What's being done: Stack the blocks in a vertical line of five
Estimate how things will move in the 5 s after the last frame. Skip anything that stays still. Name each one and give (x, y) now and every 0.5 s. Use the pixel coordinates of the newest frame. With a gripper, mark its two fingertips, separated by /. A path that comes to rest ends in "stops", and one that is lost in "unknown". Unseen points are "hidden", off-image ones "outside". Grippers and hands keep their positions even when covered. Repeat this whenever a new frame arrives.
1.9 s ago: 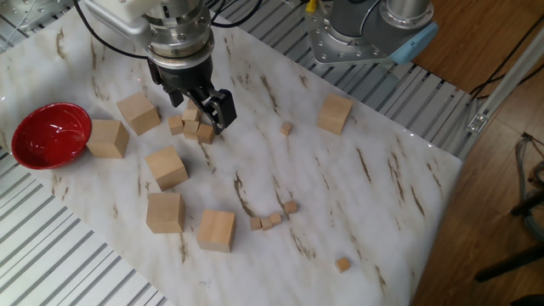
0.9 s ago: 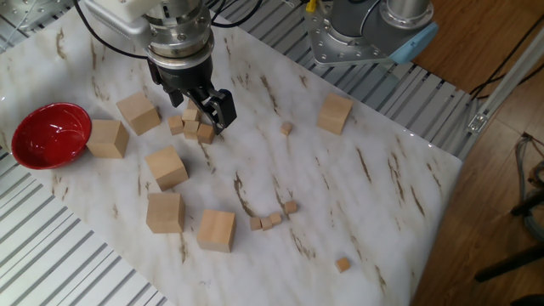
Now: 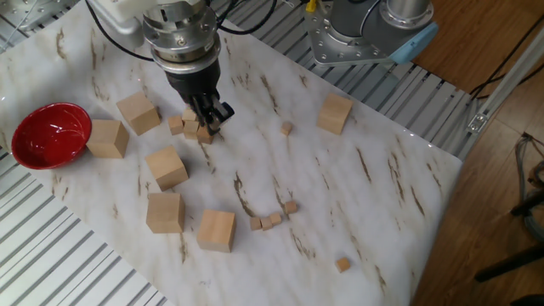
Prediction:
gripper: (210, 125)/(210, 125) (212, 127)/(212, 126) (212, 127)/(211, 126) (190, 114)/(190, 114) (192, 124)/(192, 124) (194, 128)/(193, 128) (190, 132)/(190, 132) (163, 152)/(162, 152) (149, 190)/(148, 190) (141, 209)/(141, 209) (147, 215)/(118, 206)

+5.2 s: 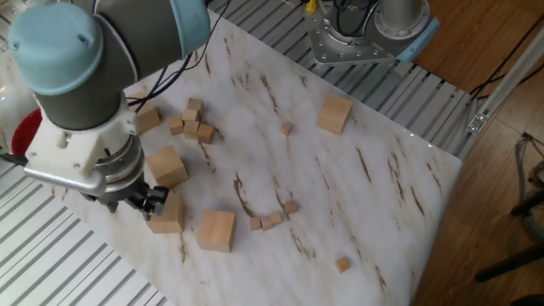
large wooden cube: (166, 212) (166, 212) (166, 212) (166, 212) (166, 212) (166, 212) (166, 212) (166, 212) (166, 212) (162, 210) (150, 195)
gripper: (149, 214)/(117, 206) (161, 195)/(114, 191) (170, 171)/(123, 176) (172, 173)/(126, 183) (178, 189)/(135, 197) (182, 206)/(133, 211) (182, 209)/(134, 213) (185, 209)/(138, 213) (183, 209)/(145, 211) (173, 214)/(161, 213) (153, 198)/(152, 198)

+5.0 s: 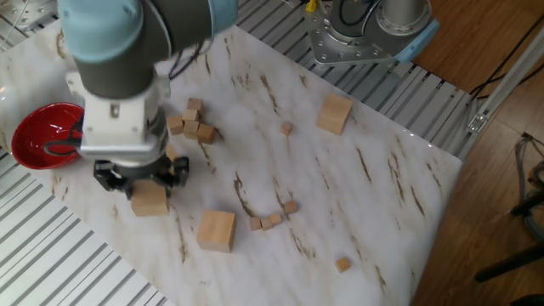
large wooden cube: (150, 195) (145, 182) (142, 170) (149, 162) (153, 161) (159, 156) (159, 154) (160, 152) (165, 148) (167, 143) (167, 143)
gripper: (152, 195)/(152, 195) (146, 179)/(145, 179) (140, 165)/(139, 165) (150, 157)/(149, 157) (154, 159)/(154, 159) (160, 155)/(160, 155) (158, 152)/(157, 152) (158, 151)/(157, 151) (165, 147)/(164, 148) (167, 141)/(167, 142) (168, 142)/(167, 143)

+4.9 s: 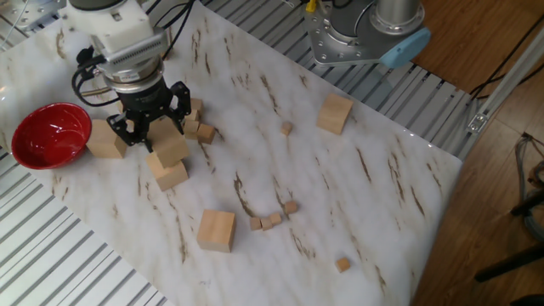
large wooden cube: (167, 142) (164, 146) (160, 150) (158, 153) stops
gripper: (168, 141)/(167, 141) (166, 145)/(165, 145) (162, 149)/(161, 149) (159, 151)/(159, 152) (160, 154)/(159, 154) (159, 155)/(159, 155) (162, 152)/(161, 152) (159, 154)/(159, 154) (160, 155)/(159, 155) (160, 153)/(159, 154) (159, 153)/(155, 156)

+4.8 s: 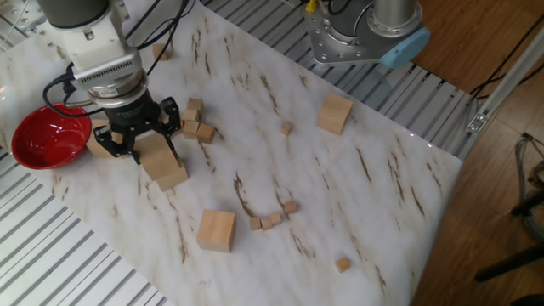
large wooden cube: (156, 156) (155, 156) (156, 155) (157, 153) (158, 154) (158, 154) (157, 152) (154, 150) (150, 148) (147, 147) (145, 144)
gripper: (160, 153)/(157, 155) (159, 154)/(153, 156) (163, 152)/(154, 156) (165, 149)/(152, 155) (166, 149)/(151, 156) (169, 147)/(148, 158) (171, 143)/(145, 157) (167, 140)/(140, 155) (163, 136)/(133, 153) (163, 134)/(127, 154) (161, 133)/(124, 153)

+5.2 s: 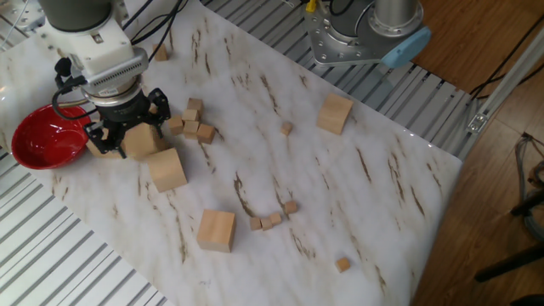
gripper: (158, 136)/(127, 153) (152, 139)/(124, 152) (151, 130)/(111, 147) (144, 122)/(103, 136) (142, 119)/(101, 133) (149, 126)/(109, 139) (115, 148)/(115, 149) (112, 163)/(112, 163) (116, 174)/(105, 174) (128, 174)/(98, 176) (143, 154)/(109, 157)

